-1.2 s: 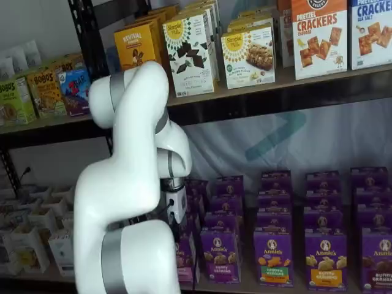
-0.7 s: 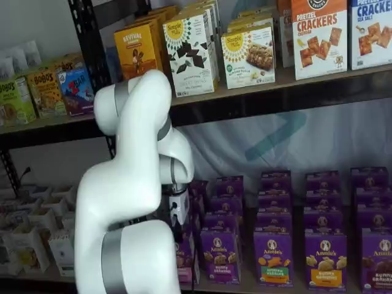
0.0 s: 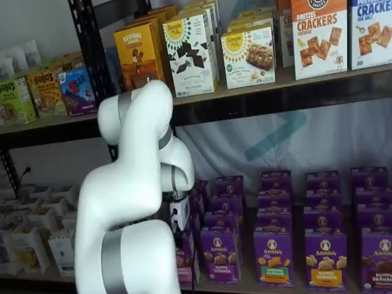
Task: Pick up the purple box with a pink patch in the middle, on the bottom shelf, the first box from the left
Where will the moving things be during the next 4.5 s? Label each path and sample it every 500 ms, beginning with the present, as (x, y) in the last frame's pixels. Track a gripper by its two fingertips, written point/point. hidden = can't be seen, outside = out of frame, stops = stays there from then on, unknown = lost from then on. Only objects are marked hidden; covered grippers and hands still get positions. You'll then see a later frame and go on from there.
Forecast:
gripper: (180, 245)/(187, 228) (181, 251)/(187, 234) (182, 254)/(188, 235) (181, 255)/(187, 238) (181, 254)/(185, 242) (181, 254)/(185, 241) (181, 252)/(185, 242) (182, 251)/(184, 243) stops

